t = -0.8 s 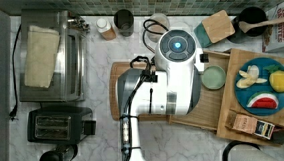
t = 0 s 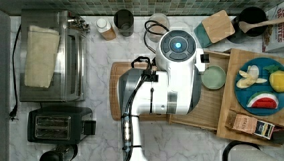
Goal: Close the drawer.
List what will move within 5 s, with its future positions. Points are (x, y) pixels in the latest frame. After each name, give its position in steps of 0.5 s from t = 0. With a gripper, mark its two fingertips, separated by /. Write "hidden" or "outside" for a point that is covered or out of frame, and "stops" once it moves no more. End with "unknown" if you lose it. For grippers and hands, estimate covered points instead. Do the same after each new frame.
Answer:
wooden drawer with black handle: (200, 88) (200, 88) (200, 88) (200, 88) (200, 88) (200, 88) (203, 89) (207, 89) (211, 90) (223, 92) (243, 96)
small green bowl: (213, 77) (213, 77) (213, 77) (213, 77) (213, 77) (213, 77) (216, 78) (220, 79) (223, 79) (231, 80) hidden
gripper: (169, 75)/(166, 73) (165, 71)/(162, 69) (154, 67)/(151, 65) (146, 72)/(143, 70) (148, 71)/(145, 70) (152, 76)/(148, 76) (157, 85)/(153, 85) (161, 81)/(158, 81) (168, 81)/(165, 81) (183, 83)/(179, 84) (203, 87)/(200, 86)

